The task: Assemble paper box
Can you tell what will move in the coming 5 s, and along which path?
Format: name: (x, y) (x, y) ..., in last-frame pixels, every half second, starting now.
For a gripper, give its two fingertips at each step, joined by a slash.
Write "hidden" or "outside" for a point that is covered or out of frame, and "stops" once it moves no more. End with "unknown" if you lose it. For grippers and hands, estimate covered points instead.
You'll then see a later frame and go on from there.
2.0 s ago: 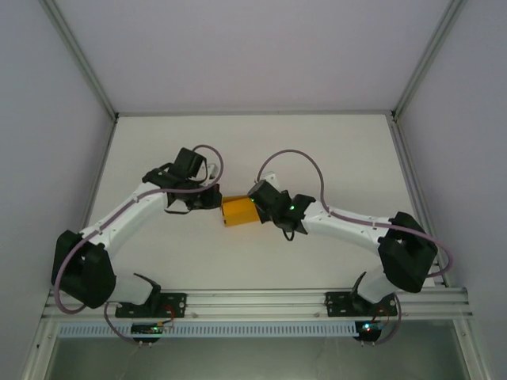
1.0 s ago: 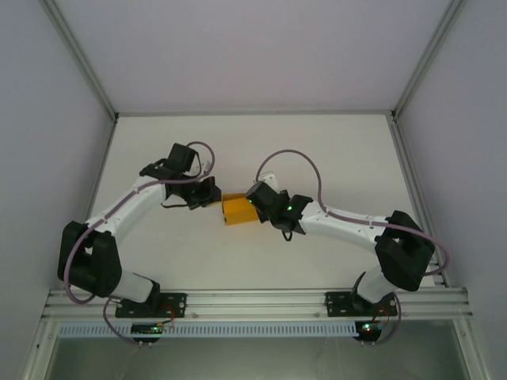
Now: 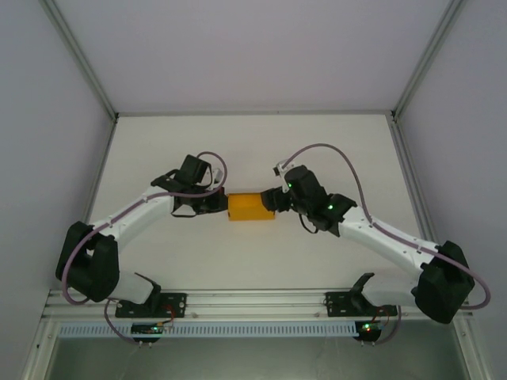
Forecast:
robot's left gripper: (228, 204)/(228, 204) (228, 203)/(228, 203) (228, 203)/(229, 203) (215, 195)/(230, 194) (226, 202)/(236, 199) (233, 198)/(233, 198) (230, 192)/(235, 191) (217, 185)/(241, 183) (215, 176)/(237, 176) (225, 189)/(233, 188) (226, 188)/(234, 187)
robot's right gripper: (265, 193)/(284, 185) (268, 186)/(286, 182) (270, 194)/(286, 192) (270, 196)/(285, 194) (270, 198)/(283, 197) (274, 195)/(274, 195) (274, 192)/(276, 192) (271, 190)/(286, 190) (269, 185)/(287, 182) (268, 197)/(285, 193) (255, 205)/(266, 185)

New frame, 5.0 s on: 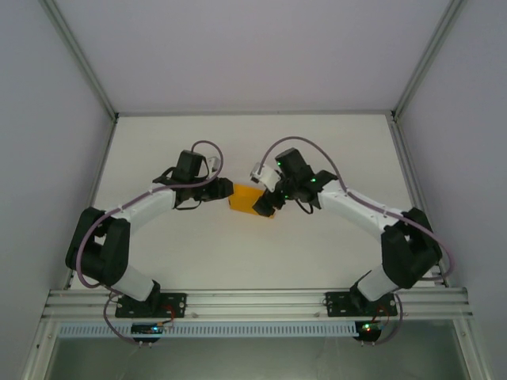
orange paper box: (253, 201) (253, 200) (260, 190) (263, 188) (261, 193) stops
robot's left gripper: (226, 188)/(234, 187) (226, 188)/(234, 187) (219, 188)/(231, 186) (182, 193)/(205, 187) (179, 199)/(203, 192) (203, 199)/(224, 191) (237, 195)/(255, 188) (242, 194)/(257, 189) (245, 190)/(252, 188) (248, 184)/(249, 183) (241, 188)/(252, 184)
robot's right gripper: (255, 204)/(266, 185) (259, 208)/(266, 188) (260, 197)/(263, 187) (267, 193)/(270, 184) (261, 219)/(267, 199) (266, 198)/(289, 181) (267, 173)/(282, 171) (266, 188)/(275, 187) stops

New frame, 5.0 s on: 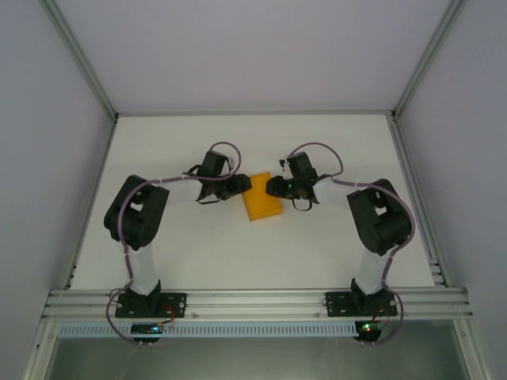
robot's left gripper: (241, 188)/(252, 184) (243, 207)/(255, 203) (253, 205)/(257, 203) (256, 203)/(256, 203) (248, 206)/(261, 201) (207, 172)/(232, 168) (219, 195)/(241, 192) (253, 206)/(269, 203) (253, 208)/(266, 205) (257, 205)/(262, 204) (255, 205)/(265, 202)
robot's right gripper: (268, 190)/(276, 191) (267, 191)/(274, 192) (269, 190)/(276, 191) (270, 190)/(278, 191) (272, 188)/(285, 189) (278, 160)/(303, 159) (284, 188)/(305, 187) (274, 199)/(283, 199) stops

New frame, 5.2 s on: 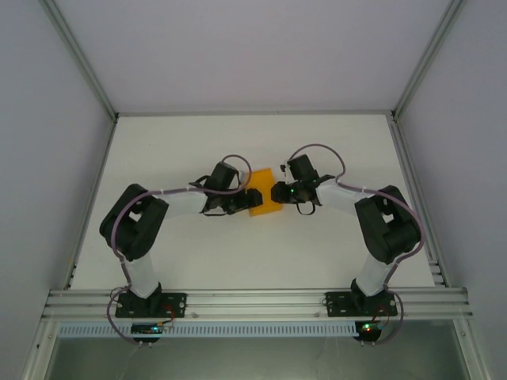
orange paper box: (262, 192) (261, 192) (262, 190) (263, 190) (264, 191) (265, 190) (265, 190) (265, 190) (265, 189) (267, 186) (272, 183)
robot's left gripper: (248, 203)/(263, 199) (243, 178)/(257, 174) (250, 179)/(255, 177) (254, 177)/(256, 177) (253, 178)/(254, 177) (244, 187)/(256, 182) (236, 183)/(256, 176) (248, 199)/(268, 195) (252, 203)/(265, 199) (257, 199)/(267, 196) (264, 192)/(264, 192)
robot's right gripper: (274, 196)/(280, 196) (274, 196)/(279, 196) (270, 196)/(280, 196) (270, 193)/(282, 195) (270, 192)/(281, 195) (272, 190)/(286, 193) (273, 182)/(293, 185) (276, 181)/(294, 183) (275, 190)/(288, 192) stops

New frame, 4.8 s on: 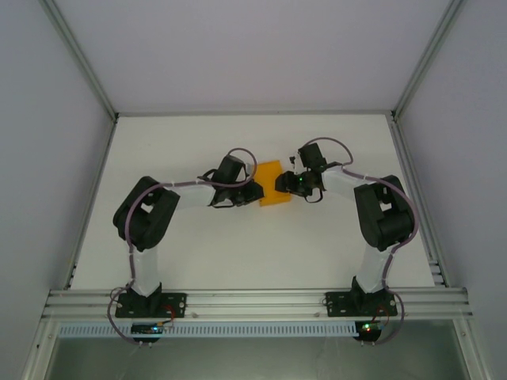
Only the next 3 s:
robot's left gripper: (263, 194)/(266, 193) (264, 192)/(264, 192) (261, 193)/(266, 191) (249, 198)/(266, 192) (152, 173)/(179, 162) (137, 196)/(166, 191) (134, 181)/(161, 176)
robot's right gripper: (277, 188)/(288, 190) (278, 188)/(288, 190) (277, 186)/(289, 189) (275, 176)/(290, 179) (326, 171)/(353, 175) (336, 189)/(362, 191) (337, 180)/(363, 182)

